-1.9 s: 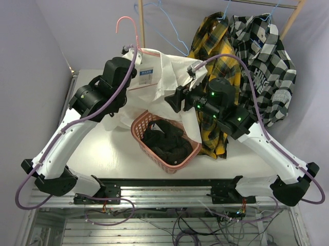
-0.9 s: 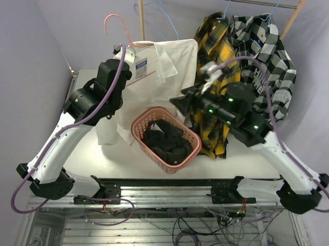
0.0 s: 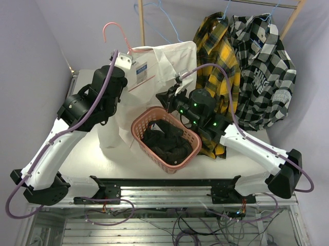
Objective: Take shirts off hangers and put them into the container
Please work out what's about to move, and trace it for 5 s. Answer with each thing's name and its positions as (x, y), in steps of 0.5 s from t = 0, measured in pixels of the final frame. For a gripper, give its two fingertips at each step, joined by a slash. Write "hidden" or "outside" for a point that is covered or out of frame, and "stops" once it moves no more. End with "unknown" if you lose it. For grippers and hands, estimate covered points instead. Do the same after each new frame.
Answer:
white shirt: (144, 90) (138, 95) (131, 101) (126, 105) (123, 103) (128, 109) (131, 116) (133, 114) (126, 117) (117, 129) (115, 140)
pink wire hanger: (134, 63) (128, 67) (122, 69) (119, 70) (120, 68) (120, 83) (120, 98) (123, 106) (116, 103) (115, 99) (134, 115)
robot's left gripper: (110, 83)/(110, 83) (109, 93)/(109, 93) (110, 93)/(110, 93) (107, 93)/(107, 93) (106, 93)/(106, 93) (98, 108)/(98, 108) (97, 124)/(97, 124) (97, 134)/(97, 134) (92, 133)/(92, 133) (94, 127)/(94, 127) (103, 138)/(103, 138)
robot's right gripper: (156, 95)/(157, 94) (155, 97)/(164, 91) (144, 104)/(154, 97) (140, 102)/(150, 95) (134, 100)/(139, 96) (165, 79)/(165, 79) (180, 67)/(180, 67) (174, 53)/(174, 52) (157, 58)/(159, 57) (177, 76)/(185, 69) (172, 106)/(174, 93)

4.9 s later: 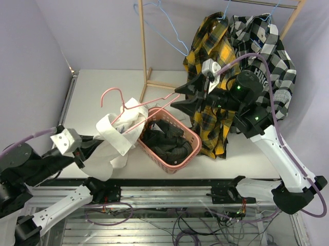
white shirt: (116, 138) (110, 153) (111, 149) (112, 146) (111, 147) stops
pink wire hanger: (134, 114) (140, 125) (135, 116) (135, 104) (154, 79) (180, 62) (207, 60) (204, 58) (191, 48) (185, 40) (186, 31)
robot's left gripper: (104, 137)/(104, 137) (105, 145)/(105, 145) (102, 139)/(102, 139) (89, 118)/(102, 124) (91, 119)/(103, 123) (106, 119)/(117, 122) (112, 117)/(122, 120) (112, 118)/(122, 121) (112, 119)/(122, 121) stops
robot's right gripper: (171, 103)/(175, 91) (178, 119)/(179, 103) (176, 118)/(176, 117) (172, 108)/(172, 108) (173, 92)/(173, 91) (198, 79)/(199, 79) (224, 80)/(225, 80) (220, 76)/(220, 76) (205, 61)/(206, 61) (203, 57)/(204, 57) (199, 40)/(200, 40)

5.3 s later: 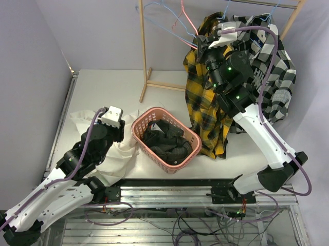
pink wire hanger: (186, 25) (191, 23) (196, 21) (196, 24) (194, 27) (193, 31) stops
blue wire hanger: (167, 20) (168, 20) (170, 19) (167, 21) (163, 23) (160, 25) stops
robot's left gripper: (115, 119)/(125, 122) (116, 120)/(125, 123) (116, 120)/(125, 123) (116, 120)/(126, 123) (115, 119)/(126, 123) (110, 120)/(127, 124) (97, 122)/(112, 117) (96, 144)/(108, 132) (98, 154)/(110, 142) (100, 152)/(111, 140) (111, 143)/(113, 141)
robot's right gripper: (199, 35)/(200, 35) (207, 28)/(208, 28) (206, 26)/(207, 26) (205, 37)/(211, 37) (212, 58)/(224, 59) (188, 105)/(195, 103) (194, 114)/(201, 111) (194, 122)/(201, 119) (198, 122)/(204, 120) (199, 122)/(206, 120) (202, 123)/(208, 121)

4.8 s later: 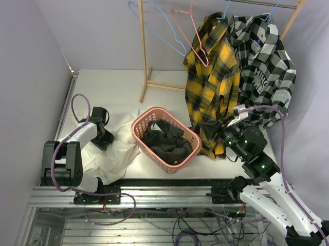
white shirt: (109, 146) (116, 138) (108, 117) (114, 75) (157, 75) (162, 122) (165, 139) stops
robot's left gripper: (106, 148)/(111, 143) (109, 132)/(110, 130) (97, 88)/(98, 87) (96, 34)/(97, 34) (177, 62)/(177, 63) (159, 109)/(160, 110) (167, 127)/(168, 128) (169, 136)/(170, 136) (163, 133)/(174, 137) (141, 113)/(155, 114) (99, 102)/(115, 100)
robot's right gripper: (201, 123)/(207, 121) (202, 123)/(209, 121) (203, 123)/(209, 121) (202, 122)/(208, 121) (203, 122)/(210, 121) (203, 122)/(209, 121) (201, 123)/(207, 121) (202, 123)/(209, 121) (201, 124)/(208, 122) (185, 129)/(194, 125) (147, 149)/(157, 140)

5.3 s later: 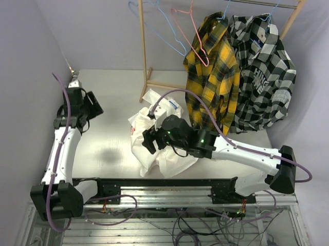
white shirt: (164, 137) (164, 136) (165, 135) (163, 134) (161, 134) (160, 134) (162, 133) (166, 130) (165, 131) stops
robot's left gripper: (90, 114)/(102, 108) (90, 122)/(101, 118) (92, 125)/(103, 120) (93, 125)/(104, 120) stops
robot's right gripper: (143, 143)/(154, 133) (145, 142)/(146, 141) (155, 128)/(155, 127) (142, 139)/(143, 138) (137, 144)/(140, 141) (137, 137)/(139, 136) (146, 127)/(147, 127) (180, 103)/(180, 103) (158, 138)/(158, 137) (156, 148)/(157, 148) (149, 141)/(157, 135)

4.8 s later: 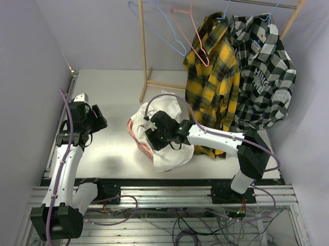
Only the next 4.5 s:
robot's right gripper: (152, 147)/(158, 143) (149, 117)/(167, 108) (164, 96)/(182, 94) (157, 101)/(172, 98) (159, 99)/(159, 99) (162, 91)/(163, 91) (160, 128)/(160, 128) (161, 151)/(162, 151) (157, 153)/(162, 150) (153, 131)/(161, 126)

